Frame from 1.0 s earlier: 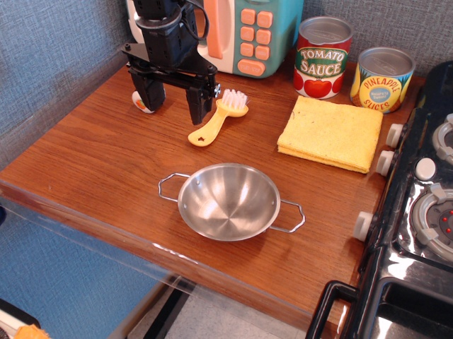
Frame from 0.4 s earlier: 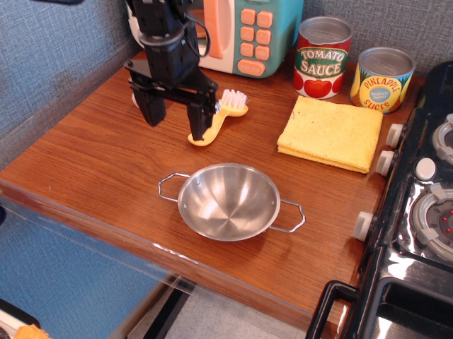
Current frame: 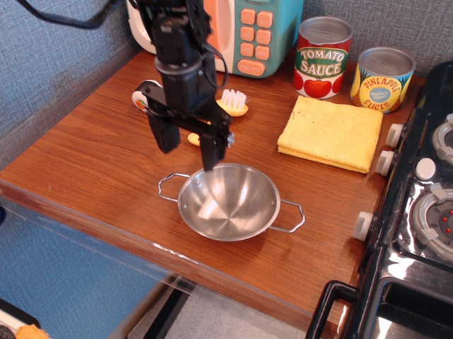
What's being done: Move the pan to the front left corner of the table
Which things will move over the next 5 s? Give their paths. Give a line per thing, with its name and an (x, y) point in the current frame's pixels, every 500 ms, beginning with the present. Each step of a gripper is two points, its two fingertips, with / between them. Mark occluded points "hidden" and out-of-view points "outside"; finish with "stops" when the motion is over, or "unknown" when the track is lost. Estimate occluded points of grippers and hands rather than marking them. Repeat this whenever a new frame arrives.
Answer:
steel pan with two handles: (229, 202) (229, 202) (229, 202) (229, 202) (246, 201) (216, 179) (149, 145) (122, 139) (108, 136) (102, 139) (101, 140)
black robot gripper: (166, 153)/(209, 170) (172, 167)/(213, 186) (177, 181)/(218, 202) (186, 186)/(212, 199) (201, 189)/(210, 194) (168, 164)/(177, 169) (101, 139)/(112, 144) (76, 135)/(87, 138) (64, 133)/(75, 136) (54, 136)/(74, 138) (41, 136)/(88, 140)

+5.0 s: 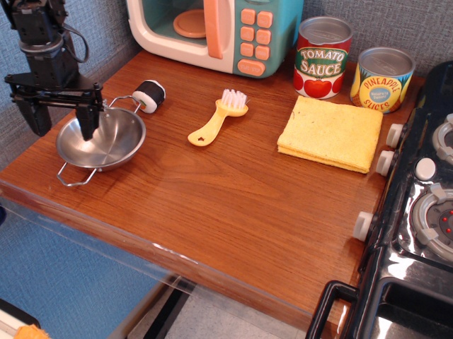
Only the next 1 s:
black robot gripper: (41, 136)/(88, 140) (84, 119)/(130, 133) (109, 126)/(155, 141)

